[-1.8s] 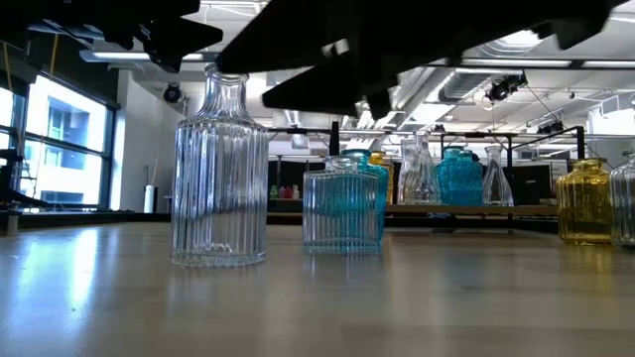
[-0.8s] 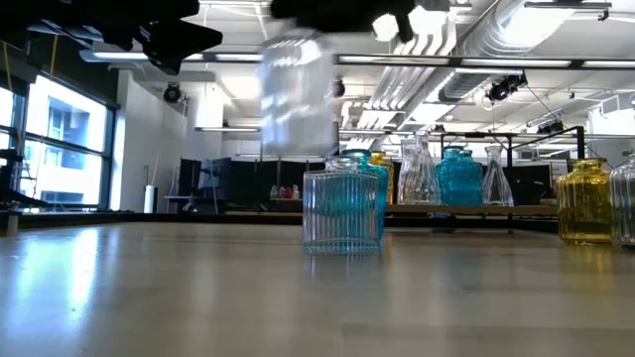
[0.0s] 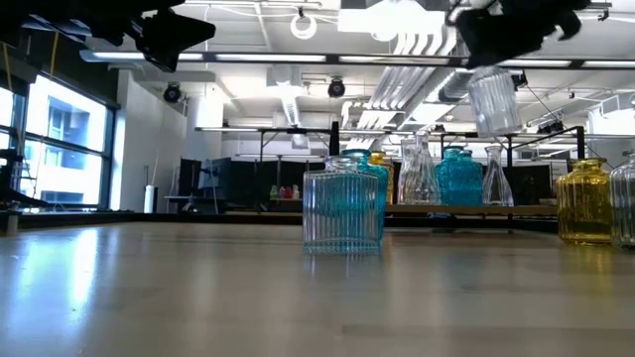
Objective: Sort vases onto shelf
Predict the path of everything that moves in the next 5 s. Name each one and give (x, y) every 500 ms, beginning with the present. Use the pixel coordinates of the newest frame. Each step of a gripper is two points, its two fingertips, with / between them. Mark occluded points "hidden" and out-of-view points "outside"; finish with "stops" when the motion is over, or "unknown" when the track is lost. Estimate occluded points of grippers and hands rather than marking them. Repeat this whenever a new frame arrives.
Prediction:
tall clear ribbed bottle vase: (493, 93) (500, 114) (506, 136) (513, 157) (507, 169) (506, 172) (509, 172) (509, 172) (513, 172) (518, 173) (518, 173)
robot's right gripper: (471, 67)/(479, 65) (508, 103)/(517, 103) (502, 119)/(511, 119) (494, 129)/(503, 127) (491, 139)/(502, 138) (490, 142)/(509, 140) (494, 126)/(514, 124) (481, 116)/(493, 113) (497, 166)/(498, 166) (504, 168)/(504, 167) (529, 178)/(529, 178)

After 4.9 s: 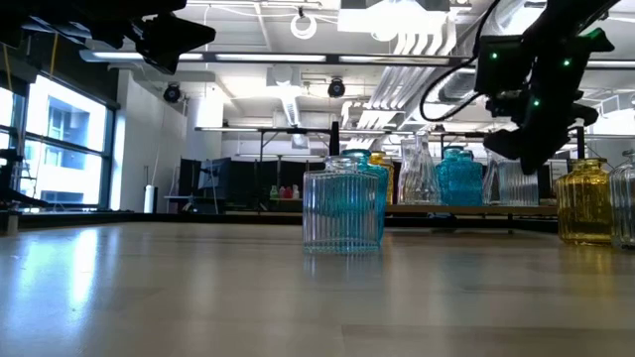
robot's left gripper: (214, 33)/(186, 3) (226, 51)/(211, 35) (241, 59)/(240, 58) (241, 60)/(241, 60) stops
robot's right gripper: (527, 173)/(527, 173) (531, 179)/(532, 179) (525, 175)/(526, 175) (517, 169)/(517, 169) (520, 172)/(521, 171) (523, 173)/(523, 173) (519, 170)/(519, 170) (539, 127)/(540, 127) outside outside outside

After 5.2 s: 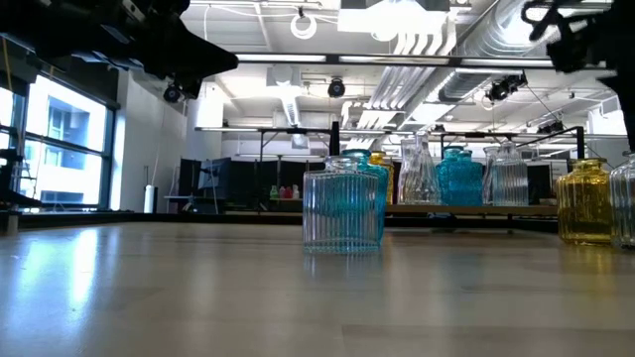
clear round-shouldered ribbed vase: (630, 200) (621, 199) (608, 172) (599, 184) (590, 196) (573, 198) (549, 199) (547, 200) (542, 194) (526, 150) (533, 138)
robot's right gripper: outside outside (615, 126)/(621, 129) (564, 111)/(569, 115) (592, 149)/(601, 150) (566, 151)/(577, 154) (554, 163)/(562, 165) (532, 152)/(544, 155) (532, 163)/(541, 165) (521, 109)/(526, 110) (532, 112)/(542, 111)

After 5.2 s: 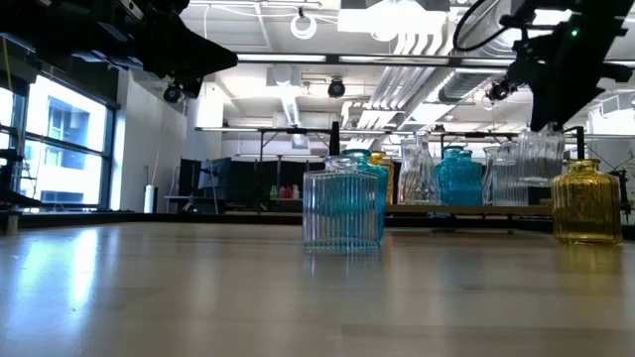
clear round-shouldered ribbed vase: (541, 156) (538, 178) (534, 178) stops
teal glass vase: (357, 196) (357, 196) (357, 196) (357, 196) (357, 196) (357, 196) (357, 196) (357, 196) (357, 196) (370, 188) (427, 144)
robot's right gripper: (538, 130)/(549, 129) (531, 154)/(542, 153) (529, 157)/(542, 156) (526, 159)/(544, 157) (518, 156)/(541, 154) (508, 123)/(523, 124) (458, 85)/(459, 86) (387, 115)/(391, 119) (343, 135)/(363, 148) (342, 159)/(355, 164) (381, 106)/(390, 110)

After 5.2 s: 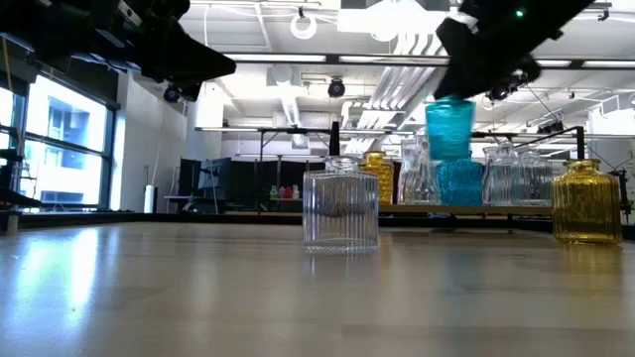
teal glass vase: (449, 126) (494, 164) (489, 171) (480, 178) stops
robot's right gripper: (435, 97)/(445, 99) (481, 137)/(492, 137) (475, 147)/(486, 146) (467, 155)/(478, 154) (465, 154)/(484, 152) (463, 143)/(483, 140) (473, 148)/(480, 148) (488, 168)/(489, 168) (479, 161)/(480, 161) (457, 129)/(458, 129) (428, 88)/(428, 99)

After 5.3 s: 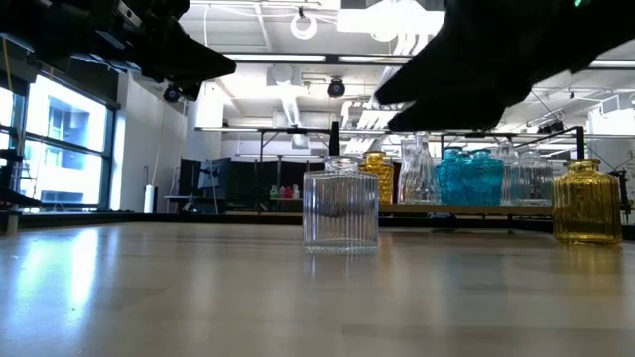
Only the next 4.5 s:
short clear flat-shouldered ribbed vase: (341, 205) (341, 205) (341, 205) (338, 204) (341, 179) (368, 168) (400, 161) (422, 164) (425, 172) (425, 177)
robot's right gripper: (381, 99)/(391, 125) (337, 135)/(347, 152) (335, 149)/(342, 162) (327, 165)/(334, 173) (330, 155)/(334, 160) (397, 97)/(401, 99) (411, 138)/(415, 136) (409, 149)/(412, 148) (410, 156)/(414, 155) (411, 162)/(417, 160)

